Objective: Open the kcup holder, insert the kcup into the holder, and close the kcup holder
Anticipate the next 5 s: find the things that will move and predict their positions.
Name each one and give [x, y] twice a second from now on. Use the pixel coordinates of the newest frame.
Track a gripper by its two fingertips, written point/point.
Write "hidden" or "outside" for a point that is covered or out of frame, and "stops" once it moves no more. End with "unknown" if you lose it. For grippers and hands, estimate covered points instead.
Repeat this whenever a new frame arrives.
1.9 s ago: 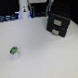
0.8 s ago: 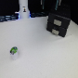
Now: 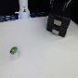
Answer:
black K-cup holder drawer with silver handle: [59, 18] [59, 18] [59, 18] [59, 18] [59, 18] [59, 18] [59, 18] [59, 20] [58, 22] [57, 25] [57, 27]
robot gripper with teal finger pads: [52, 8]/[63, 11] [53, 12]/[63, 16] [54, 15]/[64, 20] [53, 19]/[63, 24] [53, 23]/[62, 27] [53, 24]/[61, 27] [53, 24]/[61, 28] [52, 27]/[60, 30] [51, 30]/[60, 34] [50, 34]/[59, 38] [49, 36]/[58, 42]

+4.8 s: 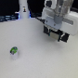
robot gripper with teal finger pads: [49, 36]/[58, 41] [48, 37]/[58, 43] [47, 37]/[58, 45] [44, 37]/[55, 47] [40, 37]/[48, 49] [36, 36]/[41, 51] [31, 36]/[33, 52] [25, 36]/[25, 53] [20, 37]/[18, 54] [18, 40]/[16, 57] [16, 43]/[14, 60]

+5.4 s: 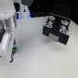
white K-cup with green lid: [14, 53] [15, 52] [15, 51] [20, 37] [29, 22] [38, 15] [47, 13] [53, 12] [57, 12] [58, 15] [58, 19]
robot gripper with teal finger pads: [14, 45]/[12, 62] [14, 45]/[12, 59] [14, 45]/[13, 55] [19, 31]/[17, 39] [27, 17]/[28, 23] [35, 10]/[40, 14] [43, 8]/[49, 12] [49, 8]/[57, 11] [53, 9]/[60, 11] [55, 11]/[61, 14] [55, 15]/[61, 18]

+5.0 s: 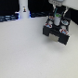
white K-cup with green lid: [58, 19] [57, 22] [57, 25] [57, 25] [56, 25] [56, 26] [56, 26] [56, 26] [56, 26] hidden hidden
black K-cup holder drawer with silver handle: [57, 29] [57, 29] [57, 29] [57, 29] [57, 29] [57, 29] [57, 29] [57, 29] [57, 29] [57, 28] [57, 27]
robot gripper with teal finger pads: [55, 15]/[61, 18] [54, 18]/[61, 21] [54, 21]/[60, 24] [53, 20]/[62, 22] [52, 18]/[64, 21] [51, 17]/[66, 19] [50, 24]/[65, 29] [49, 30]/[63, 38] [48, 36]/[62, 42] [49, 38]/[62, 42] [50, 37]/[62, 39]

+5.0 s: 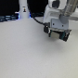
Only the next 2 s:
black K-cup holder drawer with silver handle: [57, 27] [58, 24] [58, 21] [59, 19] [59, 18]
robot gripper with teal finger pads: [50, 37]/[62, 39] [53, 35]/[64, 36] [56, 31]/[67, 31] [60, 27]/[69, 26] [61, 24]/[71, 24]

